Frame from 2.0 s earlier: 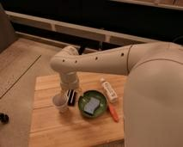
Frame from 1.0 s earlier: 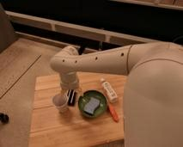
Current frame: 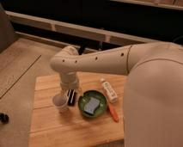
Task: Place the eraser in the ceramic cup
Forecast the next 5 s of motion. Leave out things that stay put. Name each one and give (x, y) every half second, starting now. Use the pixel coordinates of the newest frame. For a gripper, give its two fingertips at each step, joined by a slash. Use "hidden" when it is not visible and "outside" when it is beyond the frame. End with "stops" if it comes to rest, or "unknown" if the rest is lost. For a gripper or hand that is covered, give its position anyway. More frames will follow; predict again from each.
black eraser with white stripes: (72, 95) (72, 95) (72, 95) (72, 95) (72, 95) (72, 95) (72, 95) (72, 95) (71, 91) (67, 80) (64, 80)
robot's right gripper: (64, 96)/(82, 95) (61, 84)/(78, 84) (65, 77)/(81, 79) (65, 79)/(81, 81) (63, 83)/(78, 85) (64, 86)/(78, 87) (63, 88)/(77, 89) (67, 88)/(75, 88) (71, 84)/(72, 84) (69, 71)/(70, 71) (57, 64)/(58, 64)

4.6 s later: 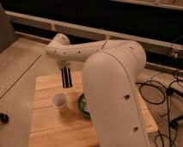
black eraser with white stripes: (67, 77) (63, 80) (59, 83) (55, 86) (53, 86) (53, 86) (57, 88) (57, 89) (55, 89) (53, 89) (52, 89)
robot's right gripper: (66, 68)/(67, 68) (56, 65)/(57, 64) (54, 72)/(56, 72) (54, 74)/(55, 74) (53, 74)/(54, 74) (52, 76)/(53, 75) (56, 76)/(57, 75) (53, 77)/(54, 77) (51, 77)/(53, 77) (48, 79)/(49, 78) (47, 77)/(49, 76)

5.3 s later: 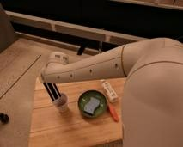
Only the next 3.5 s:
black eraser with white stripes: (52, 90) (54, 89) (55, 88) (54, 90) (53, 92) (53, 93) (54, 94) (56, 95)
robot's right gripper: (47, 78)/(48, 77) (50, 76)/(51, 75) (50, 76)/(51, 75) (49, 76)/(50, 76) (48, 79)/(49, 78) (44, 82)/(51, 79) (40, 85)/(58, 76) (40, 84)/(60, 74)

